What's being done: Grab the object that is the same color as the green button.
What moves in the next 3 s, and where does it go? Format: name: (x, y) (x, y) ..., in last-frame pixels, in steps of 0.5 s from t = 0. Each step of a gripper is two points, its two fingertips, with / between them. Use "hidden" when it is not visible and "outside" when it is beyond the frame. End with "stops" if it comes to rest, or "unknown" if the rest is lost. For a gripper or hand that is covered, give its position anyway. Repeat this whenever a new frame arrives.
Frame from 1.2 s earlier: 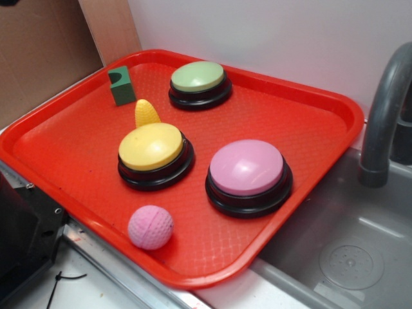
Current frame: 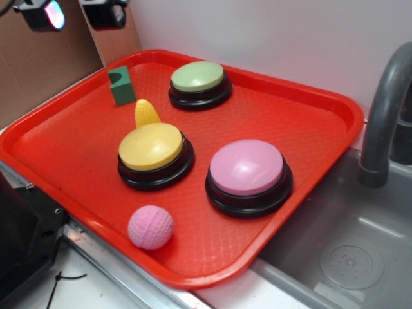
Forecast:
green notched block: (122, 86) (122, 86) (122, 86) (122, 85) (124, 85) (115, 57) (107, 30)
robot's right gripper: (58, 30)/(107, 28) (86, 56)/(133, 49) (102, 77)/(144, 68) (105, 93)/(146, 83) (112, 99)/(144, 92) (105, 82)/(137, 78) (97, 14)/(127, 16)

